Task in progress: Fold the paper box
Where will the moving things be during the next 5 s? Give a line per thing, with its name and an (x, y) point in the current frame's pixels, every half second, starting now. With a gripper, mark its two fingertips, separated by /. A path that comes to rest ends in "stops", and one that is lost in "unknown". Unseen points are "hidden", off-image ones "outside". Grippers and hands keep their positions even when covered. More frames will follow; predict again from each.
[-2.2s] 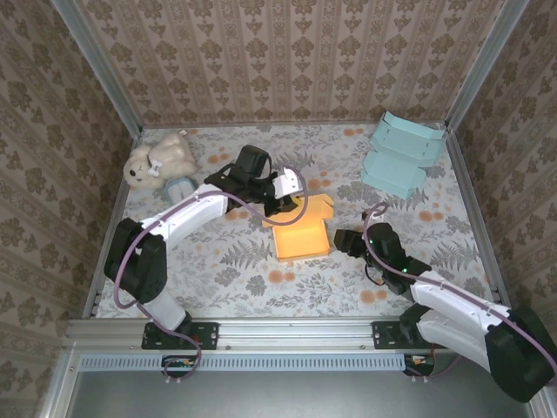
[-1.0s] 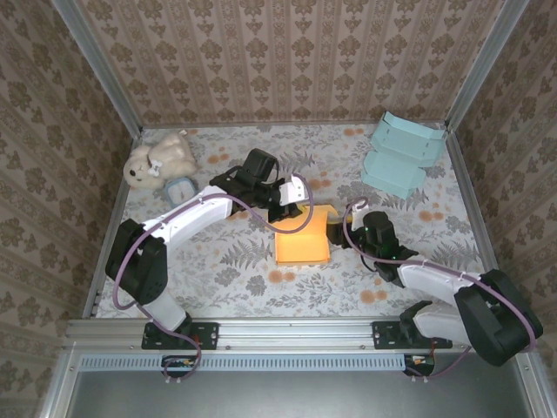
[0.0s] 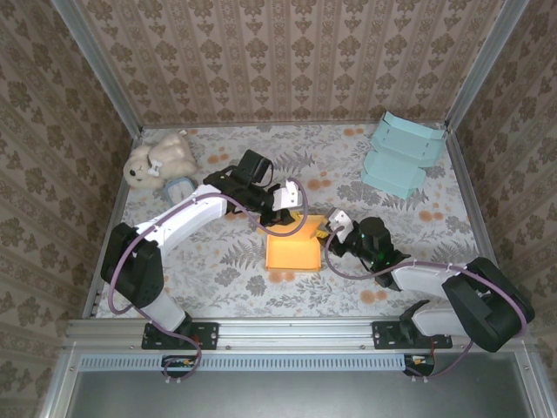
robot's left gripper: (298, 219)/(298, 220) (299, 219)/(299, 220) (299, 222)/(299, 224) (293, 207)/(296, 226) (229, 176)/(257, 172) (247, 199)/(270, 183) (261, 207)/(284, 193) (263, 213)/(288, 200) (269, 219)/(292, 207) (269, 222)/(288, 212) (262, 231)/(281, 222)
robot's right gripper: (316, 231)/(324, 221) (313, 234)/(318, 224) (316, 234)/(317, 231) (316, 235)/(316, 233) (315, 234)/(315, 234) (315, 235)/(315, 234) (315, 235)/(315, 234) (314, 235)/(315, 234) (311, 236)/(311, 235) (310, 240)/(311, 236) (309, 246)/(313, 232)

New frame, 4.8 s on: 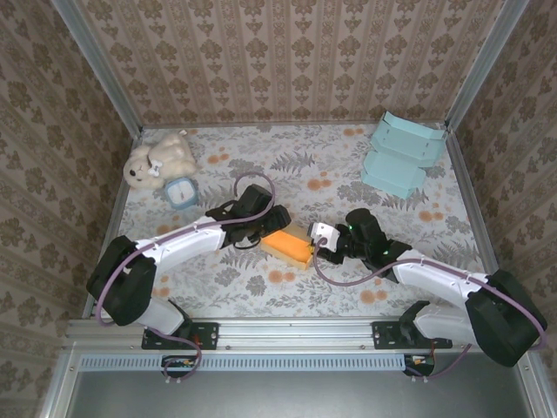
robot's left gripper: (265, 229)/(284, 219) (258, 233)/(277, 223) (257, 234)/(277, 224) (258, 236)/(278, 227) (257, 238)/(278, 229) (256, 240)/(278, 231) (253, 243)/(277, 234) (237, 241)/(267, 234) (235, 238)/(264, 234) (235, 246)/(261, 242) (235, 247)/(261, 243)
robot's right gripper: (309, 246)/(312, 236) (310, 248)/(316, 229) (313, 251)/(322, 230) (322, 226)/(339, 215) (317, 229)/(335, 224) (307, 238)/(324, 233) (309, 240)/(326, 235) (310, 240)/(328, 235) (310, 240)/(327, 234) (308, 242)/(326, 236) (305, 241)/(323, 235)

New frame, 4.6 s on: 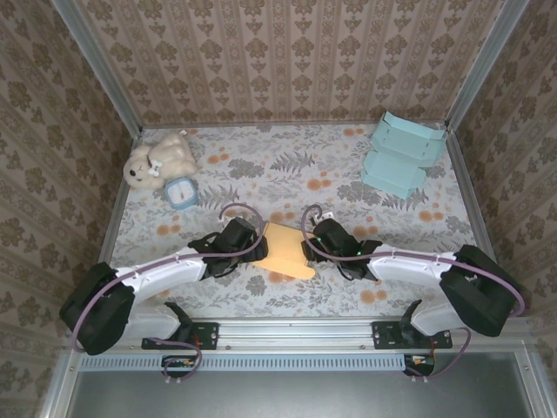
robot's left gripper: (234, 248)/(260, 245) (234, 247)/(260, 242) (231, 246)/(257, 241) (225, 247)/(254, 241) (222, 250)/(248, 237) (230, 251)/(257, 238) (240, 250)/(265, 238) (246, 254)/(270, 242) stops
robot's right gripper: (307, 243)/(325, 237) (305, 241)/(323, 235) (300, 239)/(318, 236) (297, 243)/(314, 240) (297, 243)/(314, 240) (297, 243)/(314, 240) (296, 243)/(313, 239) (294, 241)/(311, 238) stops

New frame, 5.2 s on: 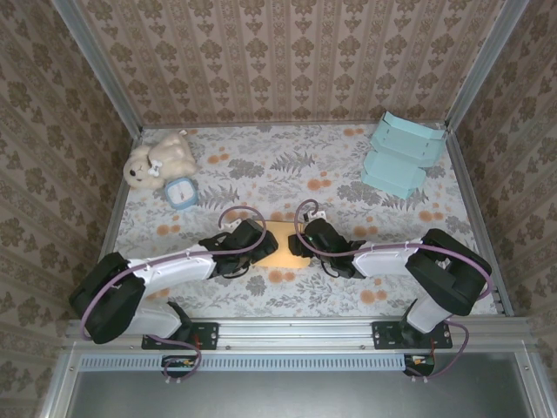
robot's left gripper: (244, 257)/(269, 243) (238, 255)/(264, 239) (236, 252)/(257, 229) (239, 256)/(258, 230) (242, 259)/(260, 234) (245, 259)/(259, 238) (246, 259)/(261, 237) stops

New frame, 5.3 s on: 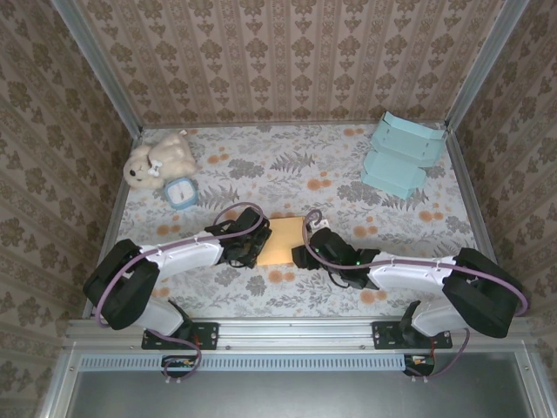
robot's right gripper: (296, 250)/(312, 246) (297, 256)/(313, 251) (295, 258)/(312, 253) (292, 258)/(308, 254) (292, 258)/(306, 255) (292, 259)/(305, 256) (291, 260)/(304, 257) (292, 259)/(305, 256) (293, 260)/(306, 256) (293, 259)/(306, 255) (291, 256)/(304, 251)

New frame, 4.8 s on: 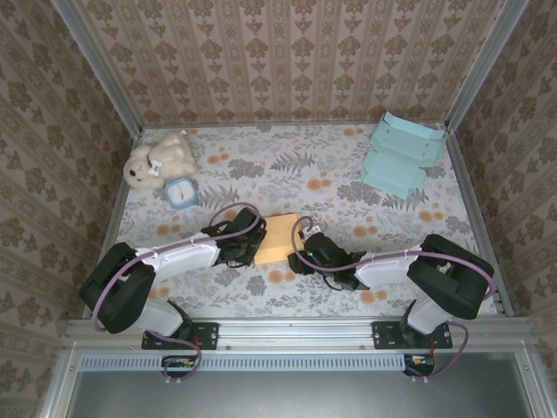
orange paper box: (278, 239) (277, 238) (277, 237) (276, 236) (274, 230) stops
robot's left gripper: (251, 253)/(259, 236) (250, 252)/(258, 236) (250, 252)/(258, 236) (251, 251)/(259, 235) (249, 248)/(256, 231) (250, 248)/(257, 232) (250, 247)/(257, 231) (248, 248)/(259, 230) (240, 223)/(263, 209) (259, 197)/(281, 195) (266, 203)/(285, 201)
robot's right gripper: (291, 257)/(305, 252) (292, 256)/(305, 251) (294, 253)/(307, 249) (296, 254)/(305, 250) (291, 243)/(303, 238) (294, 242)/(306, 237) (295, 238)/(303, 236) (296, 230)/(304, 228) (307, 225)/(309, 225) (305, 229)/(305, 229) (304, 228)/(304, 228)

